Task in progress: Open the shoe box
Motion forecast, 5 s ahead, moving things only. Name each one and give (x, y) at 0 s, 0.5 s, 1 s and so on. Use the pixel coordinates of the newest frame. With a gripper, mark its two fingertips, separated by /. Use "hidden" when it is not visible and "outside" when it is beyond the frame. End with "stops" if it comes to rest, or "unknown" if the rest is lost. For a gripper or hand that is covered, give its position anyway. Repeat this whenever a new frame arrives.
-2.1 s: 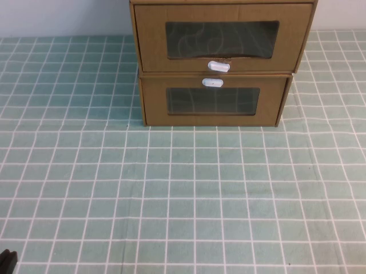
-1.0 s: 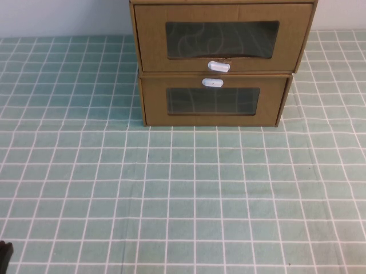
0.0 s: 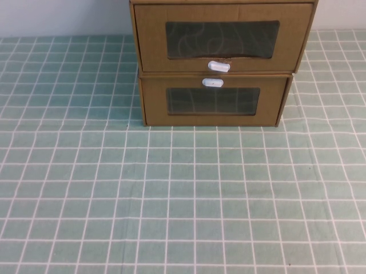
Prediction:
brown cardboard shoe box drawer with window: (223, 38) (223, 38) (223, 38) (223, 38) (223, 38) (223, 40) (225, 45) (224, 40) (225, 41) (226, 44) (226, 46)
left gripper: outside outside outside outside outside outside (207, 1)/(205, 6) (206, 0)/(205, 2) (210, 2)/(208, 8) (213, 7)/(210, 16) (212, 9)/(210, 19)
right gripper: outside outside outside outside outside (245, 116)/(237, 134) (229, 84)/(223, 105) (250, 54)/(245, 79) (216, 77)/(212, 102) (222, 78)/(217, 99) (226, 70)/(222, 87)

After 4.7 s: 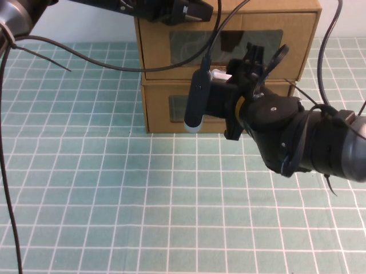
brown cardboard shoe box drawer with window: (226, 46) (225, 47) (225, 48) (227, 46) (227, 45) (227, 47) (229, 51) (227, 51) (231, 62) (235, 69) (237, 72)
left gripper: (213, 9)/(210, 18) (212, 10)/(209, 19) (212, 10)/(209, 20) (213, 6)/(210, 15) (211, 2)/(209, 9) outside (206, 0)/(200, 2) (205, 0)/(199, 2) outside outside outside
right gripper: (228, 70)/(222, 89) (225, 71)/(221, 86) (222, 72)/(219, 84) (218, 118)/(215, 131) (230, 105)/(224, 121) (230, 82)/(224, 96) (229, 73)/(224, 87) (225, 72)/(222, 83) (229, 102)/(226, 111) (231, 120)/(228, 129) (232, 126)/(229, 134)

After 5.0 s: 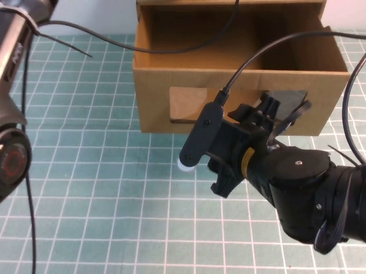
brown cardboard shoe box drawer with window: (237, 72) (226, 86) (226, 90) stops
right gripper: (232, 126)/(229, 134) (217, 153)/(214, 162) (239, 119)/(229, 139) (337, 24)/(352, 87) outside outside outside outside outside outside outside

